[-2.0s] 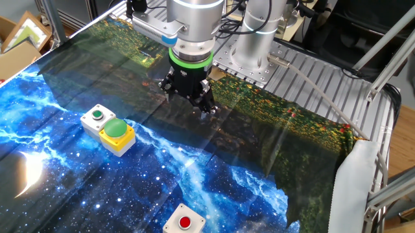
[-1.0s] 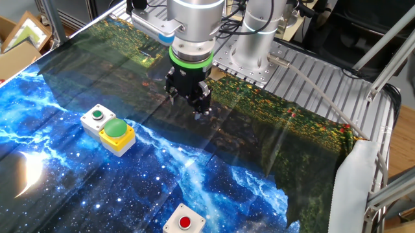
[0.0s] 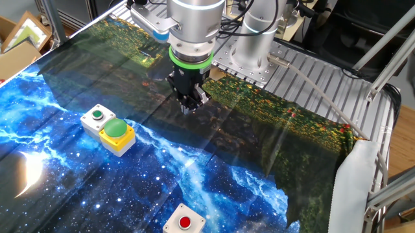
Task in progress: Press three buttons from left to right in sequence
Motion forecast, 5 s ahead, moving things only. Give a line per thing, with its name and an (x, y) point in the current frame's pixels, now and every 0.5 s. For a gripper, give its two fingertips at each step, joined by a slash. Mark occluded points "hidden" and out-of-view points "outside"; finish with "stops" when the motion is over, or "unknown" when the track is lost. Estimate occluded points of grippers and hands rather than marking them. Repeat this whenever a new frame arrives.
black two-finger gripper: (183, 112)/(185, 114) (183, 112)/(185, 114) (183, 112)/(186, 114) (184, 112)/(186, 114) (183, 112)/(187, 114) (183, 111)/(187, 114) (183, 110)/(187, 113) (183, 110)/(187, 113) (181, 108)/(189, 113) (178, 106)/(192, 115) (176, 103)/(195, 116)

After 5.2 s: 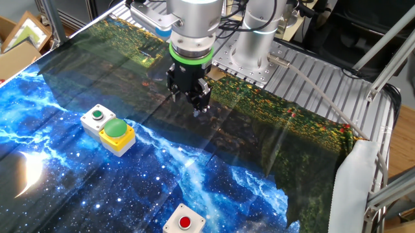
black two-finger gripper: (174, 102)/(196, 116) (174, 101)/(195, 116) (172, 101)/(193, 116) (165, 100)/(185, 115) (133, 98)/(154, 112) (99, 95)/(124, 107) (89, 93)/(115, 106) (80, 98)/(106, 111) (71, 103)/(96, 117) (67, 105)/(92, 118) (66, 105)/(92, 118)

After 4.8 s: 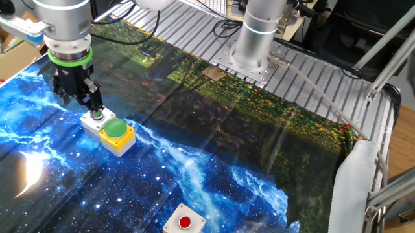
black two-finger gripper: (66, 105)/(92, 118) (65, 106)/(91, 118) (66, 106)/(91, 118) (69, 107)/(90, 118) (71, 107)/(89, 118) (71, 107)/(89, 118) (71, 107)/(89, 118) (86, 106)/(91, 111) (88, 108)/(91, 112) (91, 110)/(94, 113) (93, 109)/(95, 113)

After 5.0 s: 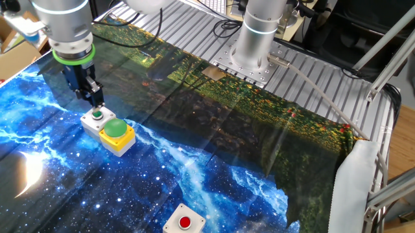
black two-finger gripper: (93, 109)/(95, 113) (93, 110)/(95, 114) (92, 111)/(95, 114) (92, 111)/(95, 114) (91, 108)/(94, 111) (91, 108)/(94, 111) (95, 107)/(97, 110) (101, 107)/(104, 110) (102, 111)/(105, 113) stops

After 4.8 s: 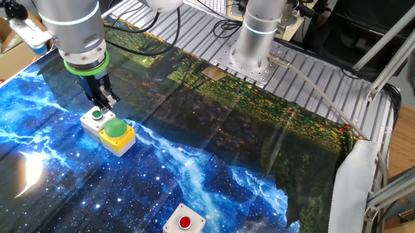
black two-finger gripper: (102, 111)/(105, 113) (102, 111)/(105, 113) (106, 113)/(109, 116) (108, 114)/(110, 116) (113, 118)/(116, 121) (117, 121)/(119, 124) (117, 121)/(119, 124) (115, 120)/(118, 123) (113, 119)/(116, 122) (112, 119)/(114, 121) (110, 118)/(113, 120)

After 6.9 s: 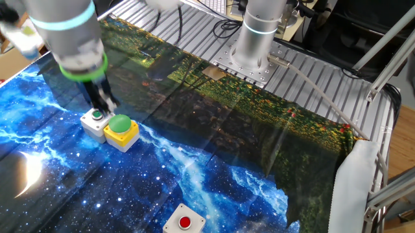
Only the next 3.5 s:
black two-finger gripper: (104, 115)/(106, 117) (102, 106)/(105, 108) (102, 102)/(105, 105) (102, 103)/(105, 105) (102, 103)/(105, 106) (104, 105)/(106, 107) (106, 108)/(109, 110) (106, 107)/(109, 109)

